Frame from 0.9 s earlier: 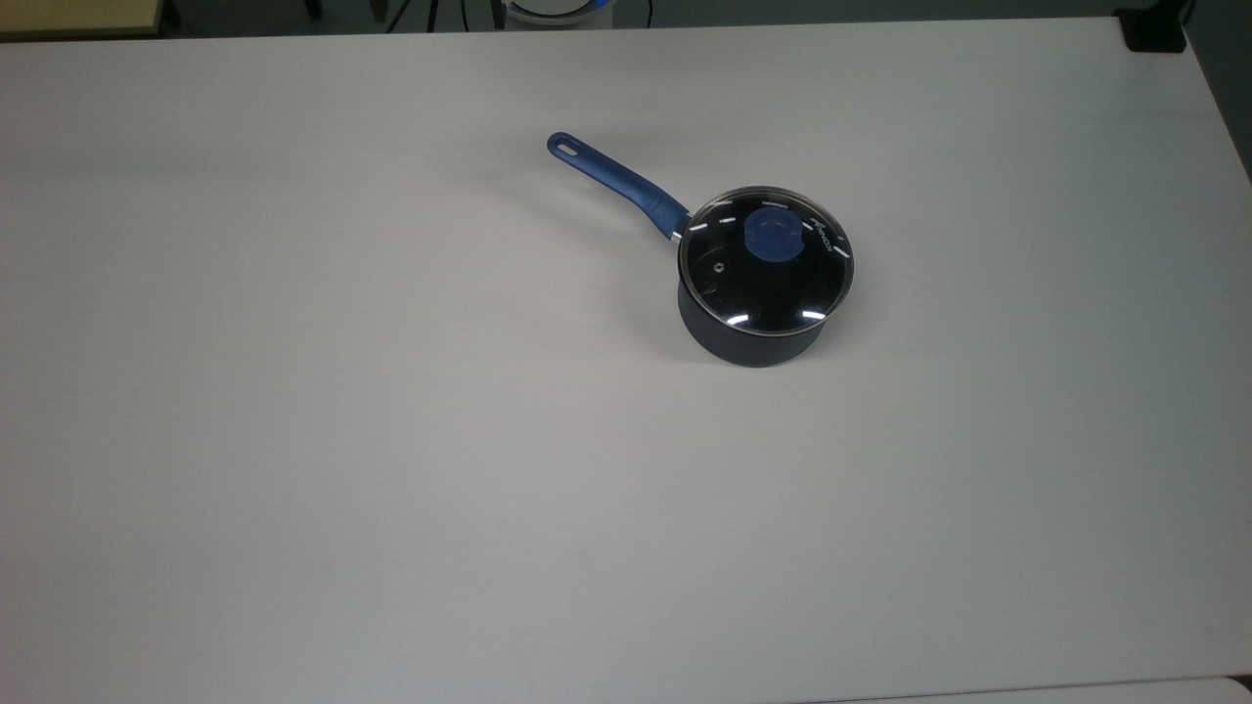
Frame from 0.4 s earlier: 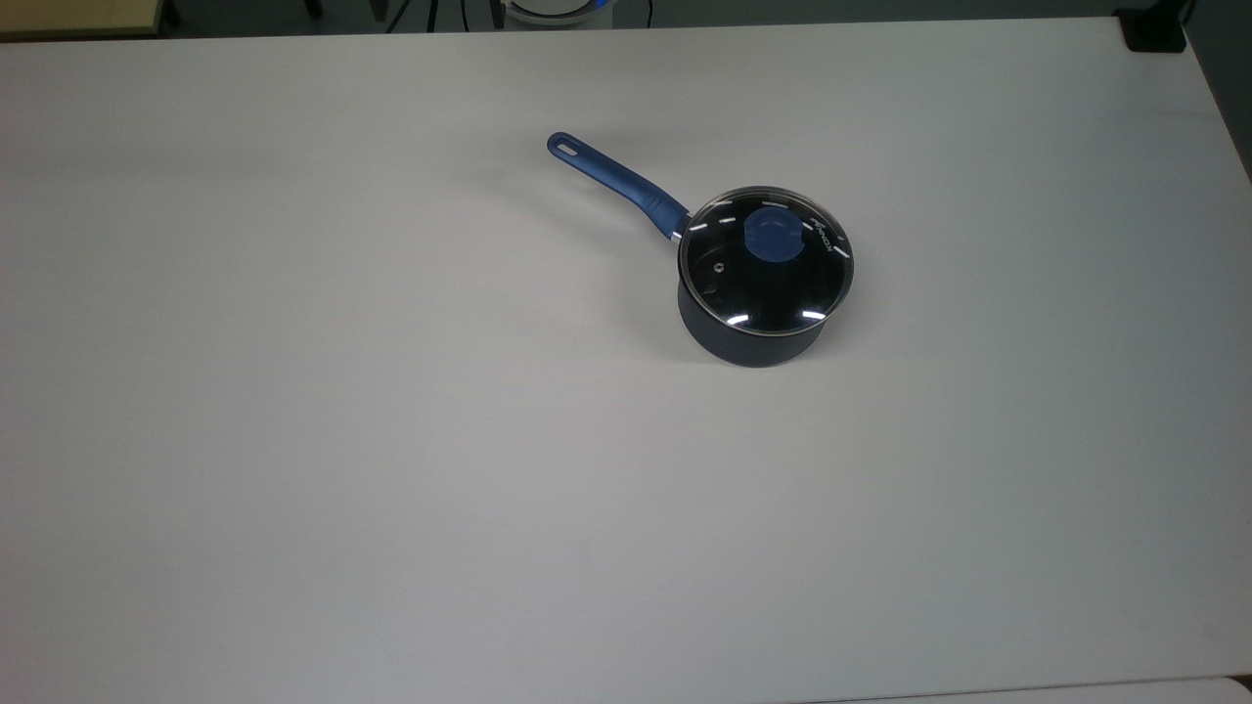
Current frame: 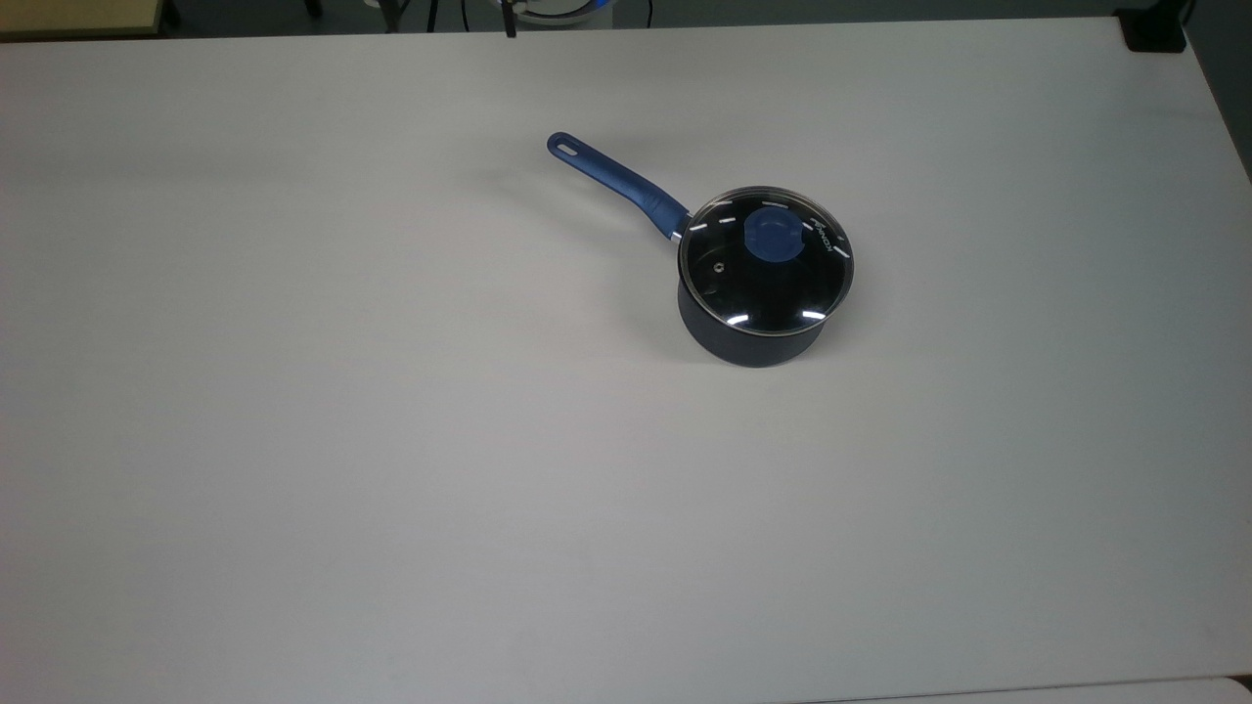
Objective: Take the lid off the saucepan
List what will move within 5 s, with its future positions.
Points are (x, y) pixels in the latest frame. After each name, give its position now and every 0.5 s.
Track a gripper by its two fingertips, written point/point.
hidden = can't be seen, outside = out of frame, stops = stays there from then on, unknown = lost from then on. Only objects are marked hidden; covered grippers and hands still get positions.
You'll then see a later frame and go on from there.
glass lid with blue knob: (765, 258) (765, 258) (765, 258) (765, 258) (765, 258) (765, 258) (769, 259) (768, 256) (756, 246) (665, 252) (493, 267)
gripper: (403, 24)/(509, 29) (447, 80)/(550, 84) (598, 173)/(695, 165) (708, 186)/(803, 179) (730, 238)/(820, 237) (738, 243)/(821, 242) (750, 247)/(806, 246) (747, 248)/(804, 249) (734, 222)/(794, 223) (662, 230)/(724, 234) (451, 242)/(515, 249)

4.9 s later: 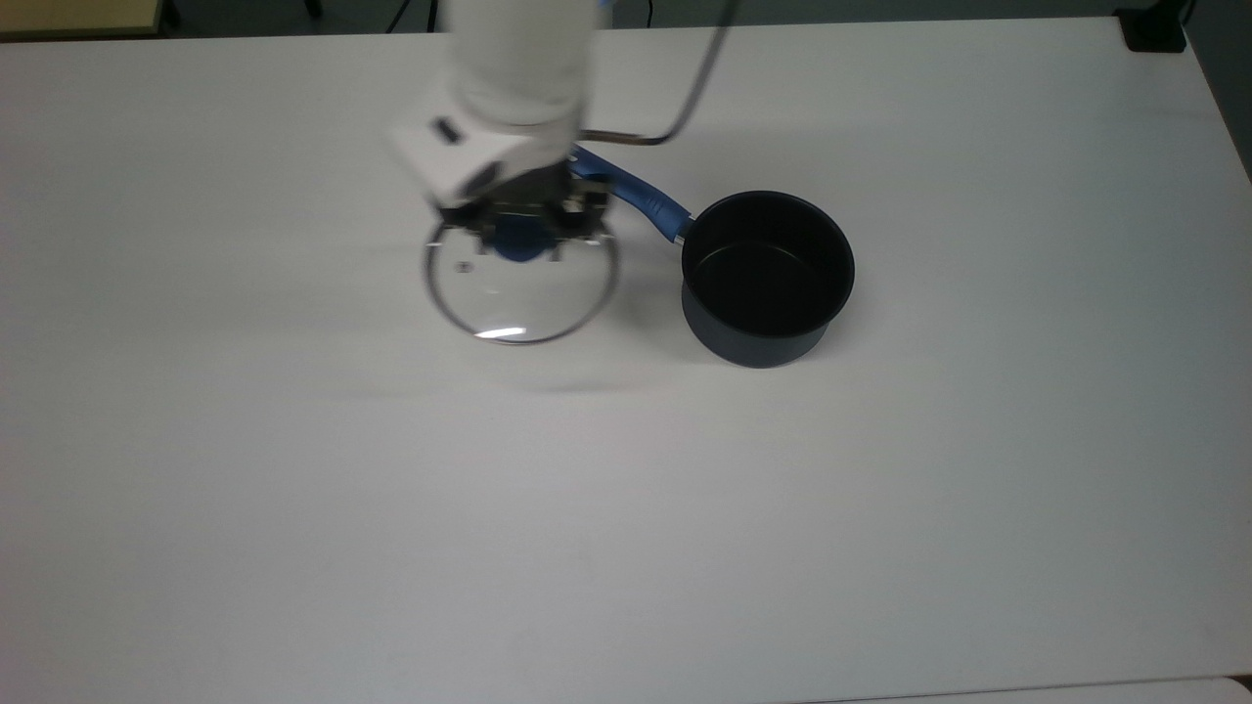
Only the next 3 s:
glass lid with blue knob: (520, 266) (399, 276) (399, 323) (418, 353) (432, 361) stops
gripper: (487, 243)/(551, 249) (355, 250)/(418, 261) (358, 304)/(416, 314) (383, 330)/(439, 338) (401, 346)/(455, 354) (387, 341)/(467, 352) (358, 270)/(454, 287)

